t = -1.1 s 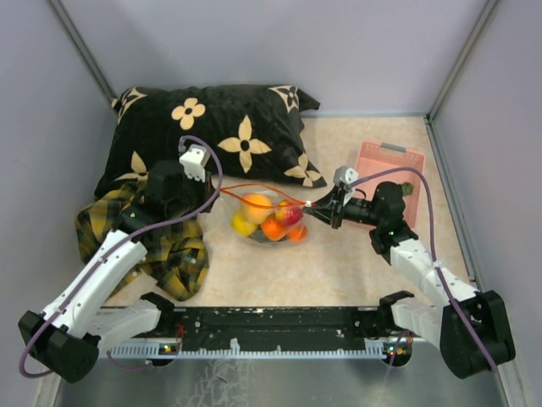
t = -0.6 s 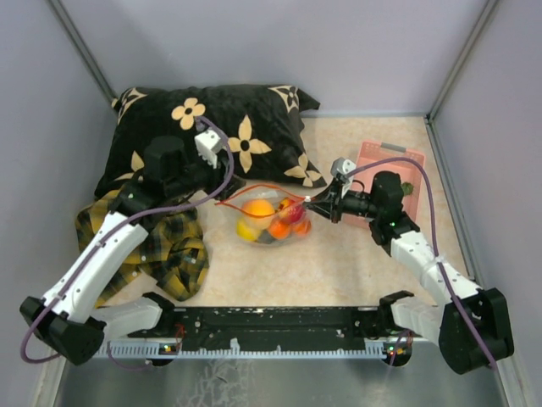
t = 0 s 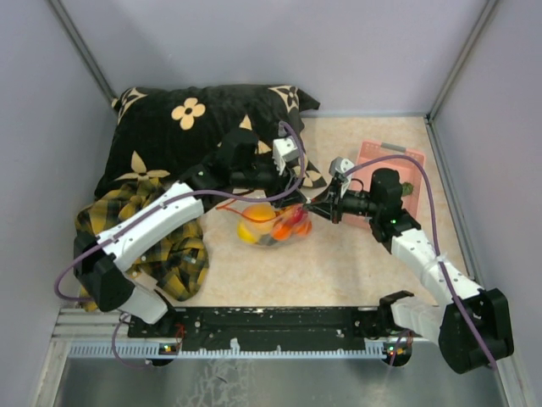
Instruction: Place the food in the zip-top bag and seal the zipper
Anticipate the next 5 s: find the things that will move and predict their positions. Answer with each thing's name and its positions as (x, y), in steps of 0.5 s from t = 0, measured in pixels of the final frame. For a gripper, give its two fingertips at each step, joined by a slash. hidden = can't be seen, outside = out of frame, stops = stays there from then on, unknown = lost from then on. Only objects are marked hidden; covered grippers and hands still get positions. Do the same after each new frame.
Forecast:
clear zip-top bag with red zipper: (268, 217) (268, 218) (268, 218) (271, 220) (272, 220) (270, 220) (270, 220) (269, 220) (286, 218) (295, 214) (293, 207)
yellow lemon: (250, 231) (250, 231) (250, 231) (252, 230) (252, 229) (250, 230) (249, 230) (250, 231) (267, 232) (275, 226) (273, 216)
pale orange peach: (259, 218) (259, 219) (259, 220) (261, 219) (261, 215) (260, 213) (260, 215) (261, 216) (276, 212) (286, 207) (285, 198)
red apple: (294, 215) (294, 215) (295, 216) (296, 216) (294, 214) (293, 213) (293, 215) (294, 215) (310, 207) (319, 202) (318, 196)
orange: (281, 229) (281, 230) (281, 230) (283, 230) (282, 228) (279, 227) (279, 229) (280, 229) (298, 225) (307, 220) (304, 213)
small orange: (302, 226) (302, 226) (302, 226) (304, 227) (304, 226) (300, 225) (299, 226) (299, 226) (317, 222) (325, 217) (322, 212)
dark green avocado: (266, 238) (266, 238) (266, 239) (268, 238) (268, 237) (266, 237) (266, 238) (267, 238) (285, 236) (293, 230) (290, 223)
robot's left gripper: (302, 189)/(307, 200) (311, 201)/(313, 206) (309, 205)/(309, 205) (296, 203)/(296, 203) (272, 198)/(272, 198) (269, 200)/(269, 200) (272, 205)/(272, 205) (273, 206)/(273, 206) (270, 202)/(270, 202) (264, 201)/(264, 201) (247, 192)/(247, 192)
robot's right gripper: (303, 205)/(303, 205) (303, 206)/(303, 206) (303, 207)/(303, 207) (308, 205)/(308, 205) (311, 203)/(311, 203) (308, 209)/(315, 194) (292, 206)/(296, 186) (285, 207)/(286, 199) (303, 193)/(303, 193) (314, 189)/(314, 189) (318, 182)/(318, 181)

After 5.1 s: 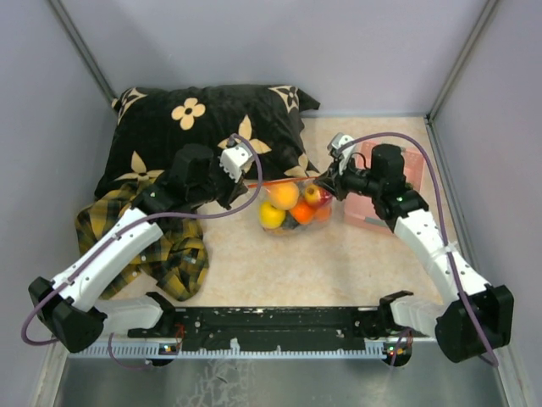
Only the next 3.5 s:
clear zip-top bag with red zipper: (292, 204) (279, 203) (272, 205) (273, 210) (276, 228) (283, 261) stops
yellow lemon: (272, 214) (258, 211) (251, 213) (251, 217) (254, 232) (258, 257) stops
pale orange peach: (284, 195) (270, 195) (263, 198) (264, 205) (268, 231) (276, 277) stops
red apple: (317, 194) (303, 194) (296, 196) (296, 201) (300, 224) (306, 265) stops
orange: (302, 211) (289, 210) (282, 212) (283, 217) (284, 230) (285, 251) stops
small orange: (321, 210) (307, 209) (299, 210) (297, 212) (298, 220) (304, 234) stops
dark green avocado: (289, 220) (275, 219) (268, 221) (267, 225) (265, 232) (261, 242) stops
robot's left gripper: (244, 188)/(244, 188) (236, 181)/(236, 181) (230, 190)/(233, 192) (214, 185)/(226, 188) (210, 194)/(228, 196) (187, 199)/(211, 196) (133, 197)/(162, 192) (136, 202)/(166, 195)
robot's right gripper: (316, 179)/(316, 179) (305, 169)/(306, 169) (307, 185)/(322, 169) (353, 186)/(378, 189) (382, 192)/(410, 197) (397, 198)/(427, 205) (414, 202)/(446, 212) (412, 206)/(443, 216)

